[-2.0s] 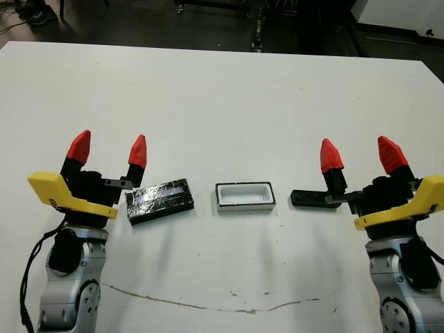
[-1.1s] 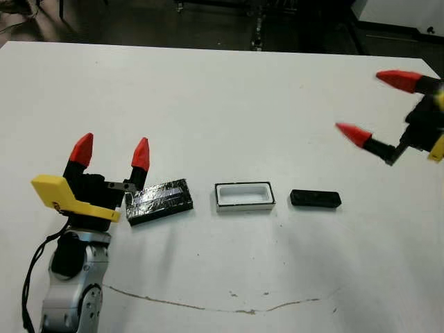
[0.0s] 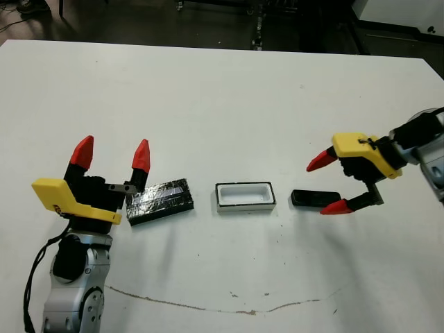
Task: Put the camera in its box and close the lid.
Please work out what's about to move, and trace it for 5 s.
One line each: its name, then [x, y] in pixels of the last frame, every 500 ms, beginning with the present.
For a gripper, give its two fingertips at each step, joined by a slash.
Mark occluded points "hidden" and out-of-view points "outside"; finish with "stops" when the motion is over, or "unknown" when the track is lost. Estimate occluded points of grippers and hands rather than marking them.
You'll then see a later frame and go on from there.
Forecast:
small black camera: [316, 198] [316, 198] [316, 198] [316, 200] [314, 198] [307, 179] [279, 160] [255, 174] [250, 178] [250, 182] [250, 185]
right gripper: [320, 212]/[307, 170] [314, 219]/[300, 180] [312, 216]/[300, 184] [308, 211]/[303, 192] [305, 206]/[302, 190] [296, 183]/[299, 167] [268, 164]/[271, 146] [244, 179]/[246, 161] [239, 183]/[241, 165] [240, 188]/[241, 170] [240, 191]/[241, 173]

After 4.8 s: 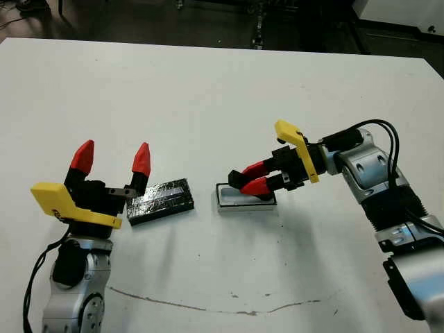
small black camera: [250, 185] [250, 186] [250, 189] [251, 189] [251, 189] [250, 188] [249, 189] [245, 194] stops
left gripper: [92, 140]/[146, 142] [92, 140]/[146, 143] [92, 140]/[146, 143] [92, 140]/[146, 143] [92, 141]/[146, 143] [93, 141]/[147, 143] [94, 141]/[147, 143] [94, 142]/[147, 144] [94, 142]/[147, 144] [94, 140]/[148, 143] [92, 128]/[147, 140]
right gripper: [240, 191]/[241, 173] [239, 192]/[241, 175] [239, 196]/[240, 177] [241, 197]/[241, 178] [241, 196]/[241, 178] [240, 195]/[241, 177] [243, 197]/[243, 176] [251, 204]/[248, 172] [256, 193]/[254, 152] [291, 157]/[315, 130] [325, 154]/[352, 144]

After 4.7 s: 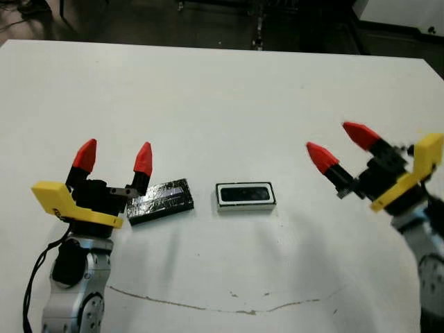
left gripper: [94, 139]/[148, 142] [90, 121]/[147, 139] [125, 107]/[155, 155] [149, 133]/[158, 178] [158, 150]/[164, 194] [163, 163]/[171, 207] [164, 167]/[170, 213] [163, 172]/[166, 218] [160, 176]/[162, 221] [158, 180]/[160, 220] [156, 184]/[161, 215]
right gripper: [307, 143]/[343, 123] [337, 161]/[358, 158] [348, 165]/[356, 165] [346, 166]/[350, 165] [343, 165]/[348, 165] stops

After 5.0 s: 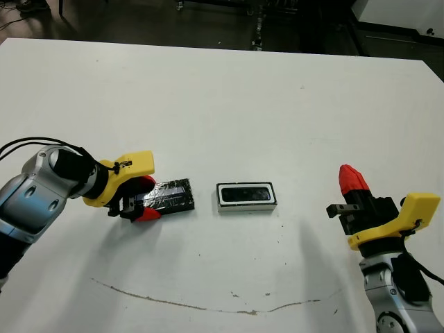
glossy black box lid: [160, 200] [164, 191] [173, 173] [196, 180] [208, 191] [216, 193] [221, 195] [234, 195] [248, 195] [251, 194] [252, 194]
left gripper: [156, 184]/[161, 215] [158, 176]/[164, 206] [164, 159]/[175, 189] [187, 166]/[198, 196] [199, 177]/[210, 206] [207, 180]/[218, 209] [213, 180]/[222, 210] [227, 180]/[235, 211] [241, 180]/[248, 210] [246, 179]/[254, 210] [249, 179]/[256, 212]

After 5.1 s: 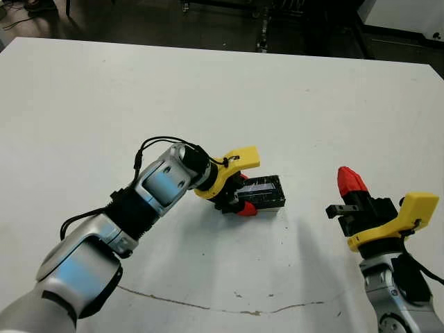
left gripper: [249, 179]/[257, 212] [258, 179]/[266, 217] [262, 173]/[271, 227] [271, 174]/[281, 228] [281, 174]/[292, 230] [290, 174]/[303, 231] [252, 141]/[274, 188] [214, 108]/[244, 145] [176, 76]/[215, 101] [121, 119]/[147, 129] [106, 142]/[118, 144]
right gripper: [340, 167]/[345, 166] [340, 168]/[344, 167] [340, 167]/[345, 166] [340, 167]/[345, 166] [341, 167]/[346, 166] [341, 166]/[346, 166] [341, 166]/[346, 165] [341, 165]/[346, 163] [341, 164]/[346, 162] [348, 158]/[353, 157] [356, 151]/[361, 150]

